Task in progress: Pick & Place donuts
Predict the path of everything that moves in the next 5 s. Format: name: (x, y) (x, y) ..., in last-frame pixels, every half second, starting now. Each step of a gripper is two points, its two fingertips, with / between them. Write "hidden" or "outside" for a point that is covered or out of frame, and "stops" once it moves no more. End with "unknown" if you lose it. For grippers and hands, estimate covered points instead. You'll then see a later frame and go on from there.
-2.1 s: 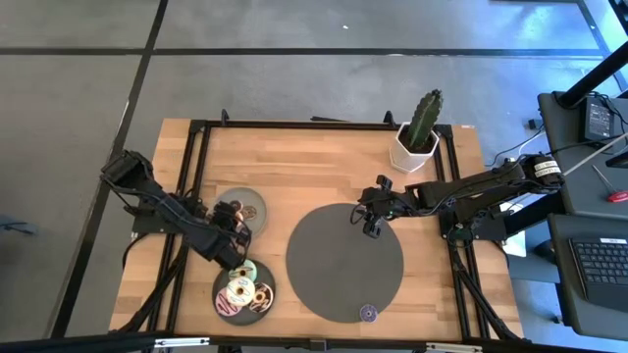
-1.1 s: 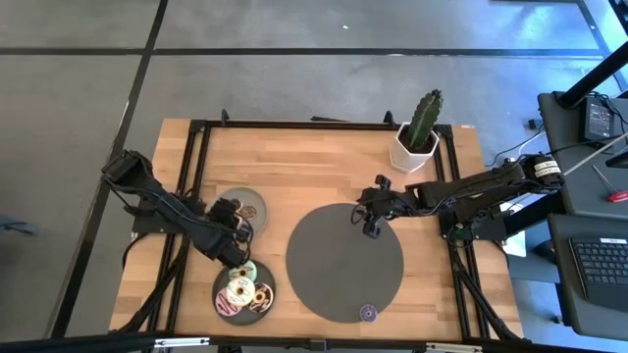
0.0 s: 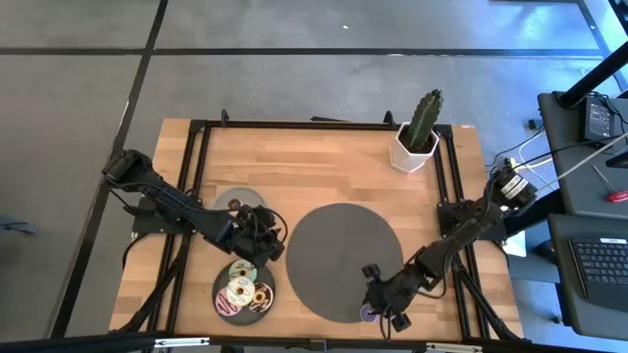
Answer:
small purple donut: (368, 313) (368, 313) (355, 301) (333, 258) (309, 209) (311, 217) (312, 222) (312, 222) (312, 222) (311, 220) (280, 217)
robot's left gripper: (276, 224)/(281, 229) (278, 230)/(283, 235) (278, 231)/(282, 236) (277, 239)/(280, 245) (276, 242)/(278, 248) (276, 242)/(278, 248) (276, 241)/(279, 247) (295, 219)/(297, 226) (311, 210)/(313, 220) (311, 213)/(312, 218) (308, 208)/(308, 208)
robot's right gripper: (368, 314)/(363, 304) (367, 312)/(364, 305) (365, 308)/(365, 308) (325, 242)/(325, 242) (305, 202)/(305, 202) (310, 218)/(310, 218) (311, 222)/(310, 215) (339, 215)/(339, 204) (353, 216)/(353, 205) stops

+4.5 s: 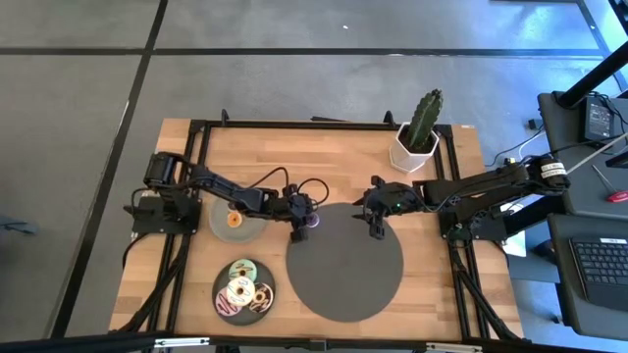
small purple donut: (311, 220) (280, 217) (249, 214) (244, 212) (239, 210) (238, 210) (237, 211) hidden (237, 211) stops
robot's left gripper: (311, 213)/(312, 218) (308, 208)/(308, 208) (252, 209)/(252, 209) (236, 208)/(236, 208) (236, 209)/(236, 209) (235, 209)/(236, 210) (232, 207)/(236, 210) (237, 202)/(241, 206) (252, 202)/(254, 207) (248, 194)/(249, 199) (246, 193)/(246, 198)
robot's right gripper: (353, 216)/(353, 205) (353, 216)/(354, 205) (353, 216)/(353, 205) (351, 216)/(352, 205) (351, 216)/(352, 205) (351, 216)/(352, 205) (351, 216)/(352, 205) (358, 220)/(358, 209) (379, 223)/(378, 212) (387, 218)/(385, 207) (388, 218)/(386, 206)

